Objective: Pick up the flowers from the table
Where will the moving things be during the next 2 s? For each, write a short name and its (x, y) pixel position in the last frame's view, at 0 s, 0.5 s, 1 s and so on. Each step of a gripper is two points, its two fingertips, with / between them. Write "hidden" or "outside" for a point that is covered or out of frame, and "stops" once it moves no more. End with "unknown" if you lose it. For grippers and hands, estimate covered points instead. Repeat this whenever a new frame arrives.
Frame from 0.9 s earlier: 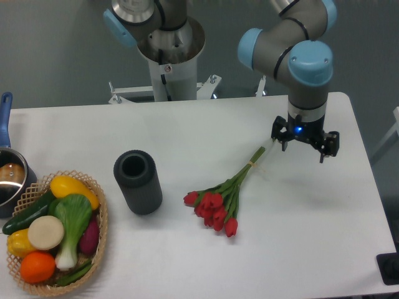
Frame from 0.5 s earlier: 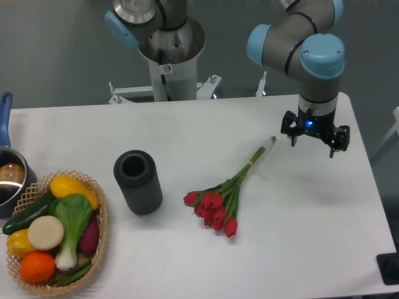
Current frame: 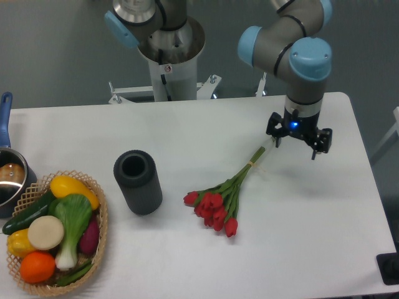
gripper: (312, 157)/(279, 146) (277, 166)/(248, 151) (250, 184)/(222, 168) (241, 192)/(220, 179) (236, 187)/(236, 187)

